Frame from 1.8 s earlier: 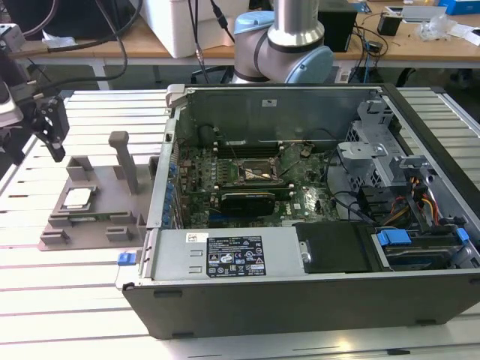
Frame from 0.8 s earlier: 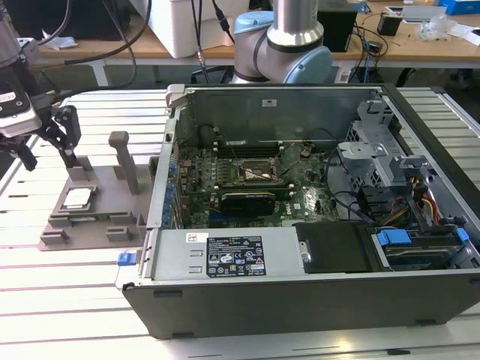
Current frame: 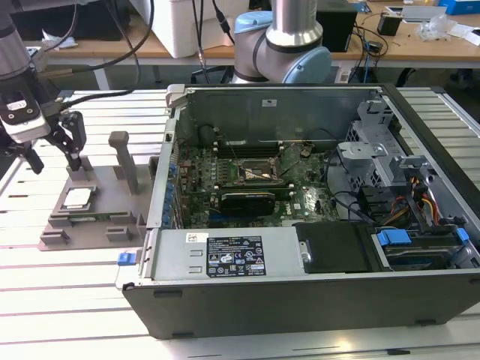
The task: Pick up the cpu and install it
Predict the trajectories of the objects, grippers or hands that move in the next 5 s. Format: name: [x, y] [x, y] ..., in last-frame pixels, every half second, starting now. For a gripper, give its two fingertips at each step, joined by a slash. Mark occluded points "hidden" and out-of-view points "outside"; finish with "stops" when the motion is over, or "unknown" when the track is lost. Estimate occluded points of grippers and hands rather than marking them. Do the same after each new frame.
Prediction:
gripper: [76, 168]/[41, 170] [78, 172]/[44, 174] [80, 176]/[46, 178] [82, 181]/[50, 183] [87, 190]/[56, 192] [89, 195]/[59, 197] [90, 195]/[60, 197] [91, 196]/[61, 199] stops

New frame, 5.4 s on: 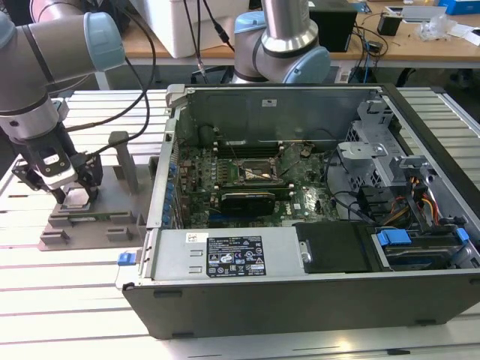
silver square CPU: [77, 197] [77, 197] [76, 196] [74, 193] [71, 188] [68, 185] [66, 181] [64, 178] [61, 174] [59, 170] [58, 166]
gripper: [92, 198]/[63, 200] [90, 199]/[66, 201] [90, 199]/[66, 201] [87, 193]/[63, 195] [85, 188]/[60, 190] [83, 184]/[57, 186] [81, 181]/[56, 183] [80, 178]/[54, 180] [78, 173]/[51, 175] [76, 170]/[50, 172] [74, 165]/[47, 167]

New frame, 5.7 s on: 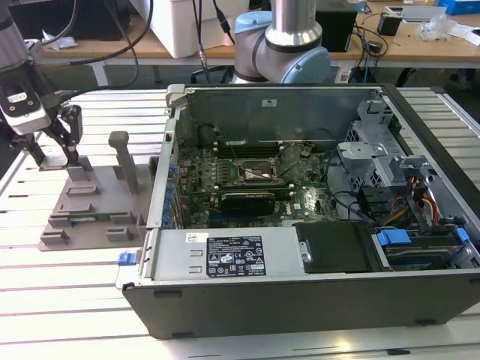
silver square CPU: [55, 161] [52, 157] [50, 152] [48, 149] [46, 144] [43, 138] [40, 133] [39, 128] [36, 124] [33, 119] [30, 114]
gripper: [72, 160]/[44, 162] [69, 155]/[42, 157] [68, 151]/[40, 153] [66, 147]/[38, 149] [64, 143]/[35, 145] [62, 138]/[33, 140] [60, 133]/[30, 135] [58, 129]/[28, 131] [55, 124]/[25, 125] [53, 119]/[22, 121] [51, 115]/[20, 117]

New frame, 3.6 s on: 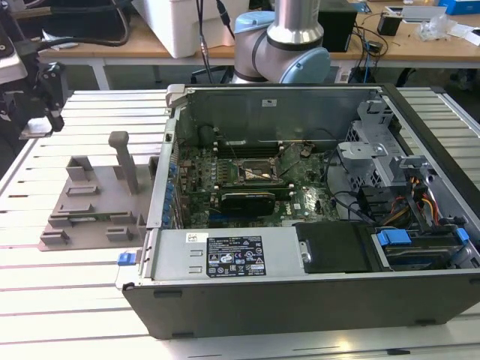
silver square CPU: [38, 128] [35, 123] [33, 118] [30, 113] [27, 106] [24, 100] [22, 97] [22, 97] [29, 97] [37, 97] [45, 97]
gripper: [57, 127]/[27, 129] [55, 122]/[24, 124] [53, 118]/[22, 120] [51, 114]/[19, 115] [47, 106]/[15, 108] [44, 100]/[12, 101] [44, 99]/[11, 100] [44, 99]/[11, 100] [52, 99]/[20, 100] [60, 98]/[27, 100] [68, 98]/[36, 100]

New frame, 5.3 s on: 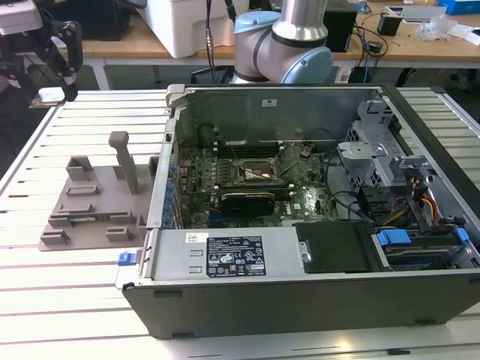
silver square CPU: [49, 97] [59, 96] [68, 96] [76, 96] [85, 96] [95, 95] [105, 95] [114, 95] [123, 96] [136, 97] [148, 97]
gripper: [72, 98]/[40, 100] [82, 98]/[50, 100] [89, 98]/[57, 100] [96, 98]/[65, 100] [105, 98]/[73, 99] [117, 98]/[86, 99] [127, 97]/[96, 99] [135, 97]/[104, 99] [142, 98]/[111, 99] [155, 99]/[125, 100] [169, 100]/[139, 101]

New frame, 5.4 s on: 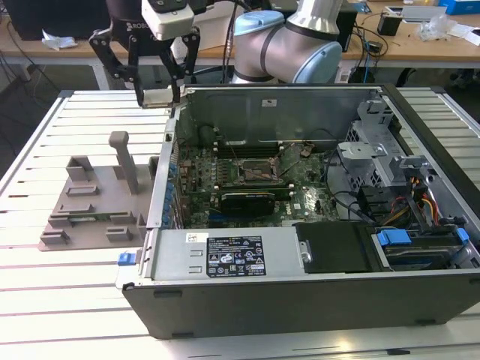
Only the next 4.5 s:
silver square CPU: [157, 98] [162, 98] [169, 99] [175, 100] [180, 100] [186, 101] [192, 101] [198, 102] [201, 102] [204, 103]
gripper: [175, 100]/[146, 102] [181, 101]/[151, 102] [187, 101]/[158, 103] [192, 102]/[163, 103] [197, 102]/[168, 104] [203, 103]/[174, 104] [208, 104]/[179, 105] [213, 104]/[185, 106] [217, 105]/[188, 107] [219, 106]/[191, 108]

